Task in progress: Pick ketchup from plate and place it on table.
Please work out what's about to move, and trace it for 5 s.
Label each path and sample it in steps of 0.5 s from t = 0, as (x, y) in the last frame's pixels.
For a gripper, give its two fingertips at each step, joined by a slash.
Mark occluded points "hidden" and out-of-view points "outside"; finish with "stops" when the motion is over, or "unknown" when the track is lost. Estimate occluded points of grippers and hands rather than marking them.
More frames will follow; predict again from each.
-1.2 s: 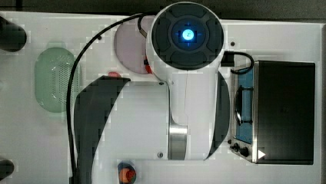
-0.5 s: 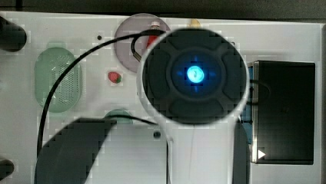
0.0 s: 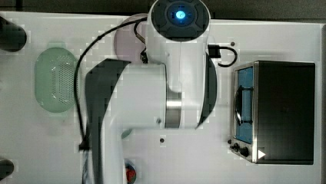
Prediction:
red ketchup bottle: hidden hidden hidden hidden (153, 48) (151, 45) (151, 36) hidden hidden (177, 81) (175, 92)
gripper: (178, 87)/(153, 67) (173, 73)/(148, 62) (169, 55)/(146, 51) (166, 59)/(145, 57) (166, 60)/(146, 58) (162, 59)/(147, 57) (163, 53)/(147, 51) (163, 46)/(145, 43) (177, 64)/(156, 57) (184, 104)/(166, 97) (181, 108)/(165, 102)

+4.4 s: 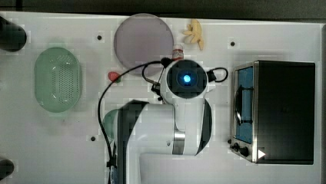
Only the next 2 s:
red ketchup bottle: (177, 79) (176, 90) (175, 101) hidden (175, 101)
gripper: (184, 101)/(165, 93) (182, 106)/(165, 99) (181, 114)/(161, 106) (185, 103)/(164, 89) (192, 92)/(166, 71)

